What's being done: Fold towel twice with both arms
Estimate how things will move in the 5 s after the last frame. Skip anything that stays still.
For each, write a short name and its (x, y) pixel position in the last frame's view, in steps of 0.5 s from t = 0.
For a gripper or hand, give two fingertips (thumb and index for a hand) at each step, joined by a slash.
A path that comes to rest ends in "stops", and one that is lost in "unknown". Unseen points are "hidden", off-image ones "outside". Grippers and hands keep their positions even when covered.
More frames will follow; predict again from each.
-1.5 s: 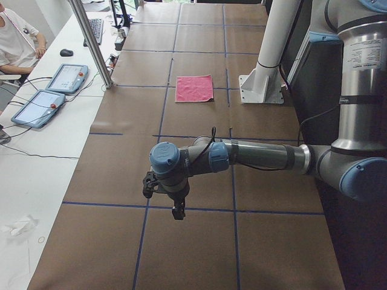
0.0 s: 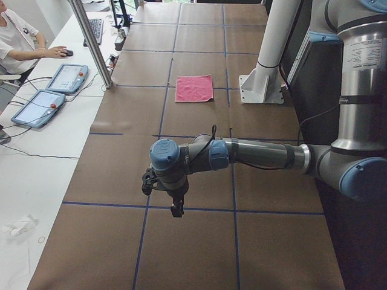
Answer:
robot's left gripper: (181, 212)/(185, 190) (169, 191)/(177, 171) (159, 161)/(170, 145) (168, 128)/(172, 113) (186, 99)/(183, 86) (201, 95)/(198, 83) (209, 96)/(206, 86) stops
robot's right gripper: (192, 1)/outside outside (181, 8)/(181, 4) (176, 23)/(176, 18) (179, 40)/(181, 36) (190, 57)/(192, 53) (199, 65)/(201, 61) (205, 73)/(209, 68) (209, 76)/(213, 71) stops

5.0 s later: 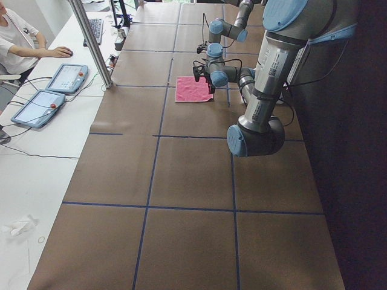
hand on the left: (67, 51)/(72, 54) (43, 35)/(46, 35) (20, 19)/(20, 17) (7, 14)/(6, 10) (17, 33)/(17, 31) (27, 52)/(29, 51) (34, 65)/(37, 67) (33, 67)/(36, 69) stops
robot's left gripper: (210, 94)/(207, 83) (210, 94)/(207, 83) (210, 93)/(207, 83) (210, 93)/(208, 82) (210, 93)/(207, 82) (211, 94)/(208, 84) (214, 99)/(211, 89) (212, 100)/(210, 92) (211, 99)/(209, 93) (211, 100)/(209, 95) (210, 99)/(209, 98)

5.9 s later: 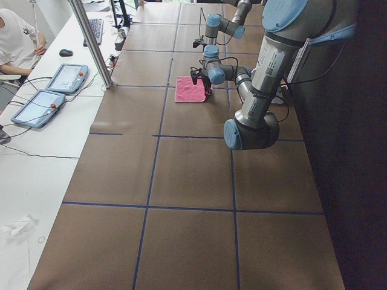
pink and grey towel: (192, 88) (190, 88) (188, 88) (187, 88) (185, 89) stops
hand on the left: (31, 69)/(34, 71) (31, 69)/(34, 71) (31, 69)/(34, 71) (31, 69)/(34, 71) (31, 69)/(34, 71) (31, 69)/(34, 71) (31, 69)/(34, 71) (31, 69)/(34, 71) (31, 69)/(34, 71) (31, 69)/(34, 71) (34, 60)/(38, 61)
robot's left gripper: (206, 95)/(206, 95) (197, 95)/(197, 95) (193, 94)/(193, 94) (186, 96)/(186, 95) (179, 97)/(179, 97) (178, 98)/(177, 97) (174, 100)/(171, 90) (176, 99)/(172, 87) (177, 101)/(174, 89) (173, 101)/(171, 89) (173, 102)/(171, 90)
robot's right gripper: (205, 72)/(205, 72) (199, 68)/(199, 68) (192, 68)/(192, 68) (183, 71)/(183, 71) (177, 71)/(177, 71) (174, 72)/(174, 72) (168, 71)/(173, 68) (168, 69)/(175, 64) (179, 71)/(185, 66) (188, 76)/(193, 70) (187, 76)/(192, 70)

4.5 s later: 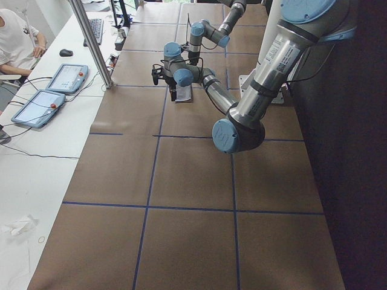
hand on the left: (31, 69)/(34, 71) (34, 59)/(38, 61) (39, 44)/(44, 45) (43, 29)/(49, 30) (37, 35)/(42, 37) (32, 46)/(37, 48) (33, 65)/(36, 65) stops
robot's left gripper: (173, 101)/(171, 89) (173, 102)/(171, 90) (173, 102)/(171, 90) (173, 102)/(171, 90) (174, 102)/(172, 90) (183, 103)/(181, 91) (192, 102)/(188, 92) (190, 102)/(187, 93) (189, 102)/(187, 95) stops
robot's right gripper: (188, 76)/(193, 70) (187, 76)/(192, 70) (186, 76)/(191, 71) (186, 76)/(189, 73) (184, 75)/(187, 72) (181, 73)/(185, 69) (178, 70)/(183, 65) (176, 66)/(182, 61) (175, 64)/(181, 60) stops

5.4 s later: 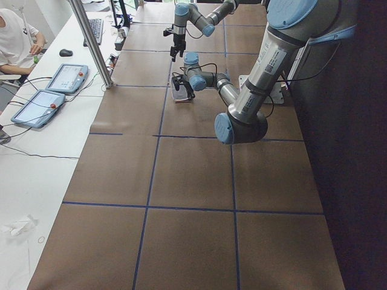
pink and grey towel: (181, 89) (181, 89) (181, 88) (180, 87) (179, 84) (177, 80) stops
hand on the right: (31, 45)/(30, 50) (31, 45)/(30, 50) (31, 45)/(30, 50) (31, 45)/(30, 50) (31, 45)/(30, 50) (31, 45)/(30, 50) (31, 45)/(30, 50) (31, 45)/(29, 49) (31, 45)/(29, 49) (31, 43)/(28, 46) (29, 36)/(26, 39)
robot's left gripper: (190, 101)/(189, 97) (190, 98)/(190, 98) (189, 92)/(189, 92) (186, 85)/(186, 85) (180, 77)/(180, 77) (177, 71)/(177, 71) (179, 70)/(179, 70) (181, 70)/(180, 67) (177, 73)/(174, 63) (169, 82)/(166, 71) (162, 107)/(163, 94)
robot's right gripper: (174, 62)/(181, 57) (174, 62)/(181, 57) (174, 61)/(181, 57) (176, 59)/(183, 55) (179, 56)/(185, 51) (180, 54)/(185, 49) (180, 53)/(185, 49) (179, 52)/(185, 48) (179, 51)/(185, 47) (182, 46)/(186, 41) (183, 32)/(184, 27)

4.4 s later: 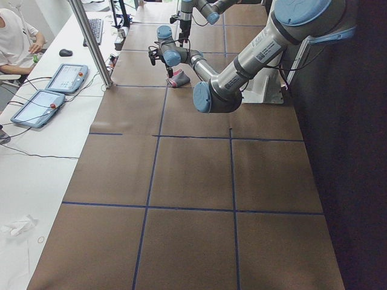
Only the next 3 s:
hand on the left: (34, 62)/(39, 61) (35, 57)/(41, 57) (36, 53)/(42, 53) (37, 52)/(44, 52) stops
hand on the right: (31, 45)/(28, 48) (30, 38)/(27, 41) (28, 31)/(25, 33) (27, 32)/(24, 34) stops
robot's left gripper: (171, 78)/(168, 68) (164, 98)/(164, 86) (156, 138)/(160, 124) (151, 195)/(156, 174) (159, 225)/(165, 202) (166, 224)/(170, 200) (169, 224)/(173, 201)
robot's right gripper: (181, 48)/(186, 43) (183, 37)/(185, 32) (184, 17)/(184, 11) (189, 4)/outside (194, 7)/(193, 2) (194, 5)/(193, 1) (193, 0)/outside

